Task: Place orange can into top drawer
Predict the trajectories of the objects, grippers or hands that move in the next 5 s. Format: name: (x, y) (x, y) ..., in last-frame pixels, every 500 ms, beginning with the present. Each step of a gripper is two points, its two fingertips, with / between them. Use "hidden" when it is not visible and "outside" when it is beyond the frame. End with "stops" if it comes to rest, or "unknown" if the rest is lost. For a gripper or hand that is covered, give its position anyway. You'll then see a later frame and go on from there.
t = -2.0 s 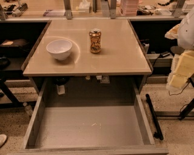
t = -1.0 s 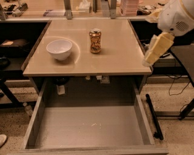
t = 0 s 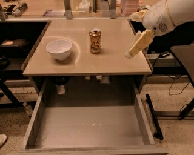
orange soda can: (95, 41) (95, 41) (95, 41) (95, 41) (95, 41) (95, 41) (94, 42) (93, 43) (91, 43) (90, 45) (87, 49)
yellow-fingered robot gripper: (127, 56)/(130, 17) (121, 57)/(126, 20) (106, 59)/(116, 28) (98, 56)/(111, 30) (93, 54)/(107, 32) (91, 52)/(103, 34) (90, 48)/(96, 38) (90, 48)/(95, 38) (90, 48)/(94, 39) (89, 50)/(93, 40) (86, 55)/(91, 43)

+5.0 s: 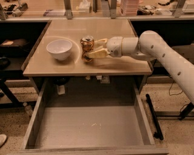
orange soda can: (87, 49) (95, 55) (110, 65) (116, 81) (113, 94) (108, 97) (105, 99) (100, 106) (97, 110) (95, 111) (95, 111)
yellow-fingered robot gripper: (86, 55)/(91, 43) (94, 63)/(98, 47) (108, 75)/(113, 55) (115, 91)/(118, 71) (115, 104)/(115, 85) (111, 106)/(110, 88) (108, 107)/(107, 89) (102, 115)/(101, 99) (99, 117)/(98, 103) (97, 118)/(96, 104) (96, 118)/(96, 104)

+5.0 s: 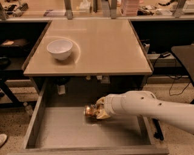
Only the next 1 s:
orange soda can: (95, 111) (94, 107) (94, 107)
yellow-fingered robot gripper: (96, 118)/(96, 104) (96, 116)/(97, 97) (98, 123)/(100, 89)

